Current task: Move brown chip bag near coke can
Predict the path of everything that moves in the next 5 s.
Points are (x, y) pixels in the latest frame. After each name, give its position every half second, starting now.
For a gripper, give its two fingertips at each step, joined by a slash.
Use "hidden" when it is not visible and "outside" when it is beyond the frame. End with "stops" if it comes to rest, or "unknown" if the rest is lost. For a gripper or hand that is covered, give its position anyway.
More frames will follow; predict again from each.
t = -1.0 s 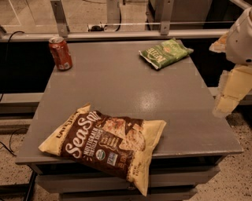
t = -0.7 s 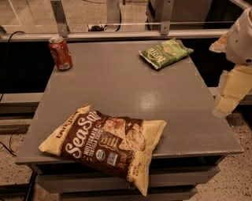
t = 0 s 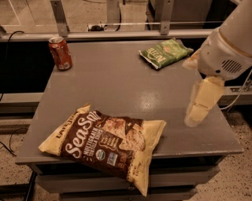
brown chip bag: (107, 143) (107, 143) (107, 143) (107, 143) (107, 143) (107, 143) (108, 141) (117, 129) (132, 112) (132, 111) (127, 100)
robot gripper: (190, 124)/(184, 65) (161, 134)/(159, 84) (140, 145)/(143, 98) (130, 151)/(135, 105) (122, 154)/(129, 113) (123, 141)/(127, 119) (126, 127)/(128, 122) (133, 114)/(135, 110) (146, 95)/(148, 90) (145, 94)/(147, 89) (141, 84)/(143, 80)

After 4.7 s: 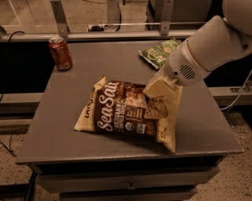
brown chip bag: (132, 110) (125, 96) (117, 85) (107, 79) (99, 73) (97, 69) (96, 67) (96, 66) (97, 69) (97, 71) (97, 71)
robot gripper: (145, 93)/(147, 88) (139, 80)/(141, 77) (130, 70)/(132, 67) (120, 65)/(122, 62) (113, 60)/(115, 57) (110, 57)/(112, 54) (109, 55)/(111, 52) (109, 55)/(111, 52) (105, 60)/(116, 49) (107, 68)/(126, 43) (121, 73)/(144, 37)

